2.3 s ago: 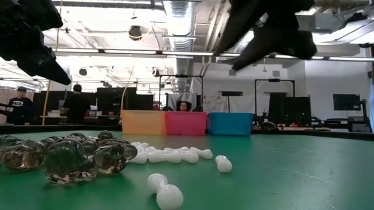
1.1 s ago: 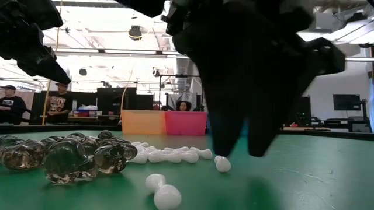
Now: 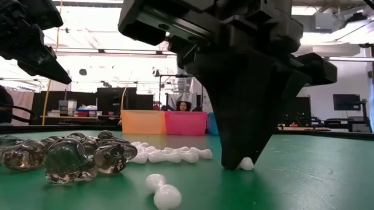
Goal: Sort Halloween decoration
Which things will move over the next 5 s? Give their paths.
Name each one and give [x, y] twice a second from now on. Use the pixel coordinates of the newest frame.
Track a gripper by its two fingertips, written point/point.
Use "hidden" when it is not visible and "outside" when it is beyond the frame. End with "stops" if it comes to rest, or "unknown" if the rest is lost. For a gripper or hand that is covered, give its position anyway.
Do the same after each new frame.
white toy bone: [242, 163] [232, 148] [221, 134] [211, 119] [191, 134] [189, 135] [190, 135] [193, 135] [199, 135] [207, 136] [214, 136]
robot's right gripper: [233, 163]/[246, 163] [244, 160]/[245, 160] [231, 87]/[232, 87] [226, 86]/[227, 86] [208, 94]/[210, 95] [196, 111]/[200, 112] [183, 130]/[193, 130] [187, 140]/[194, 139] [190, 139]/[190, 139] [212, 119]/[217, 118] [213, 128]/[219, 128]

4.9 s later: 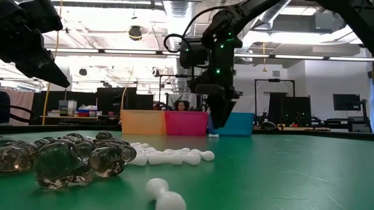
white toy bone: [203, 155] [203, 155] [203, 155] [203, 155] [203, 155] [203, 155] [203, 155] [203, 155] [214, 155] [229, 153] [233, 155]
robot's right gripper: [218, 128]/[223, 127] [212, 137]/[217, 136] [218, 140]/[219, 140] [219, 131]/[219, 131] [221, 102]/[221, 102] [218, 101]/[224, 102] [184, 68]/[191, 75] [196, 120]/[211, 124] [197, 150]/[214, 152] [210, 164]/[217, 164] [192, 130]/[193, 130]

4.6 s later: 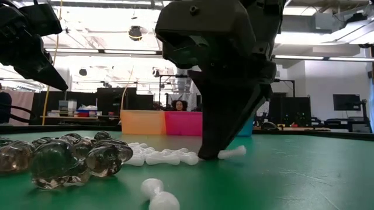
white toy bone: [185, 157] [185, 157] [185, 157] [185, 157] [185, 157] [185, 157] [185, 157] [185, 157] [185, 157] [185, 157] [252, 153]
white toy bone: [178, 151] [178, 151] [178, 151] [178, 151] [178, 151] [178, 151] [178, 151] [178, 151] [178, 151] [178, 151] [225, 148]
robot's right gripper: [211, 163]/[214, 162] [201, 122]/[203, 123] [240, 128]/[244, 130] [240, 154]/[243, 152] [245, 162]/[246, 162] [235, 139]/[235, 139] [218, 95]/[218, 95] [227, 88]/[228, 88] [207, 81]/[214, 84] [165, 49]/[171, 61] [176, 157]/[180, 153]

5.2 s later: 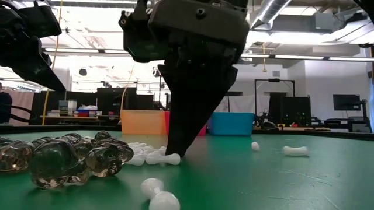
white toy bone: [296, 151] [273, 146] [258, 142] [247, 140] [238, 139] [231, 138] [231, 137] [231, 137] hidden hidden hidden
robot's left gripper: [64, 89]/[61, 86] [64, 89]/[61, 86] [63, 89]/[60, 86] [62, 91]/[58, 88] [58, 93]/[54, 90] [52, 94]/[47, 90] [58, 89]/[55, 85] stops
robot's right gripper: [177, 155]/[180, 152] [184, 145]/[184, 145] [203, 85]/[203, 85] [224, 98]/[226, 98] [221, 97]/[226, 97] [237, 132]/[234, 132] [232, 143]/[230, 143] [230, 141]/[230, 141] [219, 91]/[220, 91] [224, 98]/[228, 98] [215, 78]/[214, 84]

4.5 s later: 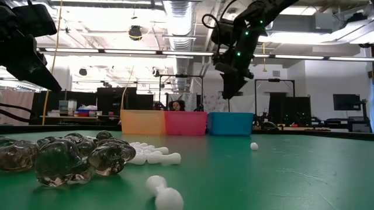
white toy bone: [254, 146] [254, 146] [253, 146] [253, 146] [246, 143] [224, 114] hidden hidden hidden hidden hidden
white toy bone: [157, 152] [157, 152] [157, 152] [157, 152] [157, 152] [157, 152] [157, 152] [157, 152] [157, 152] [157, 152] [239, 148]
robot's left gripper: [60, 88]/[57, 84] [60, 88]/[57, 85] [62, 88]/[59, 85] [58, 99]/[55, 98] [55, 103]/[52, 102] [52, 105]/[48, 104] [55, 103]/[51, 102] [57, 102]/[54, 100] stops
robot's right gripper: [224, 98]/[228, 98] [215, 78]/[214, 84] [242, 96]/[228, 97] [269, 158]/[253, 155] [241, 152]/[241, 152] [213, 105]/[212, 105] [219, 99]/[219, 99] [207, 97]/[212, 99] [163, 71]/[166, 76] [147, 137]/[153, 137] [147, 143]/[154, 141]

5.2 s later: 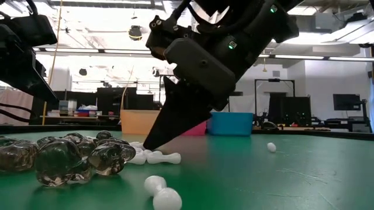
white toy bone: [144, 149] [158, 145] [173, 141] [193, 139] [208, 137] [220, 137] [224, 136] [225, 136] [231, 130] [245, 134] [250, 135]
white toy bone: [140, 146] [153, 143] [166, 141] [185, 139] [199, 137] [208, 137] [212, 136] [216, 135] stops
robot's left gripper: [58, 101]/[55, 100] [56, 103]/[52, 101] [56, 103]/[52, 101] [57, 102]/[53, 101] [55, 103]/[51, 102] [54, 104]/[51, 102] [51, 105]/[48, 104] [52, 105]/[48, 104] [52, 105]/[48, 104] [55, 103]/[52, 102] [57, 102]/[54, 101]
robot's right gripper: [148, 143]/[153, 141] [151, 155]/[151, 155] [184, 106]/[184, 106] [217, 94]/[217, 94] [218, 108]/[225, 108] [215, 121]/[219, 119] [221, 142]/[225, 140] [224, 141]/[224, 141] [222, 103]/[222, 103] [230, 94]/[230, 94] [256, 105]/[256, 105]

